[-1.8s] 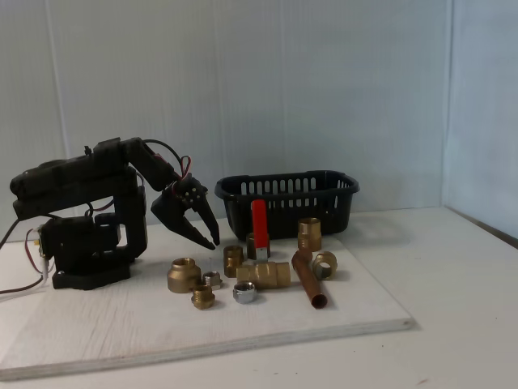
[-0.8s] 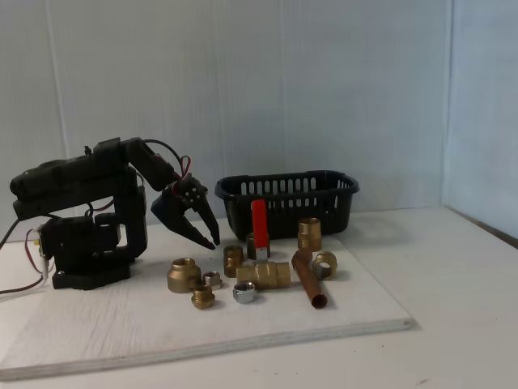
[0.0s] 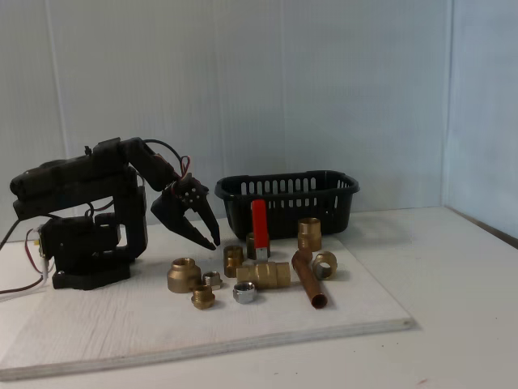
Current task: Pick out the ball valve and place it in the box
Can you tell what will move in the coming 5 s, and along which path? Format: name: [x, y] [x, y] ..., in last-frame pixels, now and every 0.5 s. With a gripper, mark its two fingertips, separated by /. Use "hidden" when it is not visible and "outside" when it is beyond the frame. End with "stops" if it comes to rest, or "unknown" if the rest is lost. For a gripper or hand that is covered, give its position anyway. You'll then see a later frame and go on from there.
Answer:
gripper: [217, 248]/[217, 248] [224, 227]/[224, 227] [221, 184]/[221, 184] [224, 151]/[224, 151] [245, 203]/[245, 203] [242, 250]/[242, 250] [243, 256]/[243, 256] [254, 250]/[254, 250] [247, 245]/[248, 245] [245, 245]/[245, 245] [271, 248]/[272, 248]

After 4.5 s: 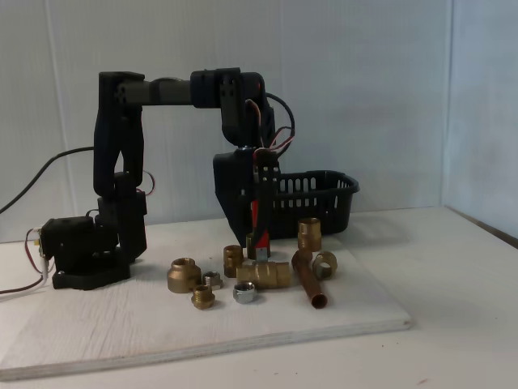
gripper: [245, 245]/[245, 245] [271, 248]/[272, 248] [292, 246]/[292, 246] [287, 256]/[287, 256] [290, 260]/[290, 260] [293, 257]/[293, 257] [264, 244]/[264, 244] [256, 246]/[246, 244] [255, 248]/[238, 244] [265, 271]/[247, 267] [262, 273]/[238, 267]

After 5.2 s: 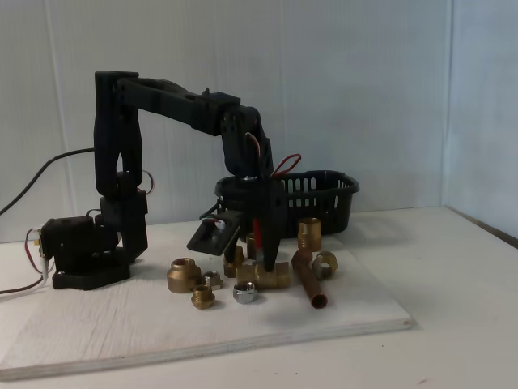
brass ball valve with red handle: [262, 256] [261, 255] [261, 256] [261, 256] [261, 256] [261, 256] [274, 231] [290, 205] [322, 156] [342, 111] [331, 102]
gripper: [263, 273]/[239, 268] [275, 286]/[250, 281] [274, 287]/[254, 283] [274, 288]/[255, 283] [274, 288]/[255, 283] [272, 285]/[253, 281] [263, 265]/[245, 260] [297, 231]/[286, 228] [332, 185]/[331, 181] [333, 145]/[340, 136] [316, 136]/[327, 124]

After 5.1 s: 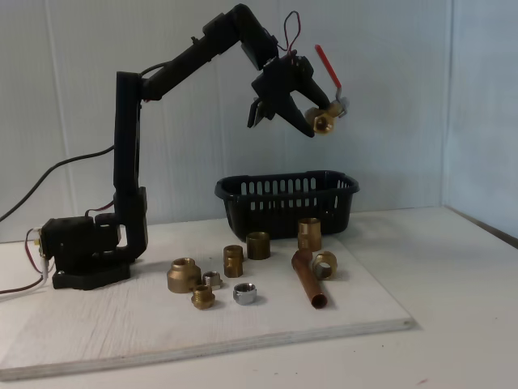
brass ball valve with red handle: [329, 102] [313, 111] [299, 114] [292, 113] [282, 114] [273, 124] [265, 135] [269, 151] [273, 174] [282, 187] [282, 183]
gripper: [315, 136]/[327, 123] [299, 141]/[318, 130] [283, 144]/[300, 135] [287, 144]/[290, 137] [288, 142]/[282, 139] [282, 156]/[271, 156] [278, 156]/[266, 156] [280, 174]/[267, 173] [278, 202]/[265, 199] [291, 214]/[279, 211] [288, 215]/[276, 212]

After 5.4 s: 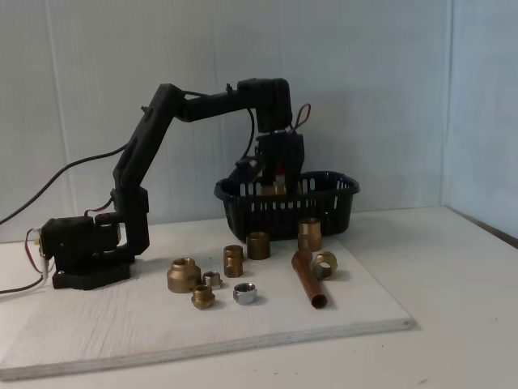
brass ball valve with red handle: [281, 179] [278, 186] [278, 189] [278, 189] [275, 193] [264, 209] [260, 210] stops
gripper: [287, 203]/[275, 200] [284, 209]/[272, 206] [284, 211]/[271, 208] [284, 211]/[271, 208] [284, 211]/[271, 208] [283, 210]/[267, 206] [286, 208]/[270, 204] [329, 175]/[315, 173] [354, 114]/[353, 114] [355, 102]/[355, 102] [371, 67]/[371, 67]

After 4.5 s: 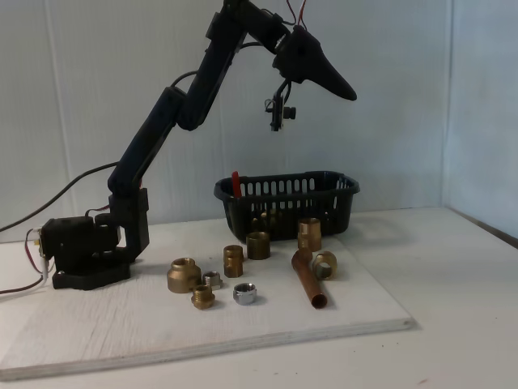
gripper: [355, 102]/[355, 102] [371, 67]/[371, 67] [368, 82]/[368, 82] [349, 105]/[349, 104] [336, 90]/[336, 90] [284, 159]/[284, 159] [267, 185]/[267, 184] [253, 203]/[253, 202] [247, 221]/[247, 220] [231, 239]/[232, 238] [215, 252]/[216, 251]

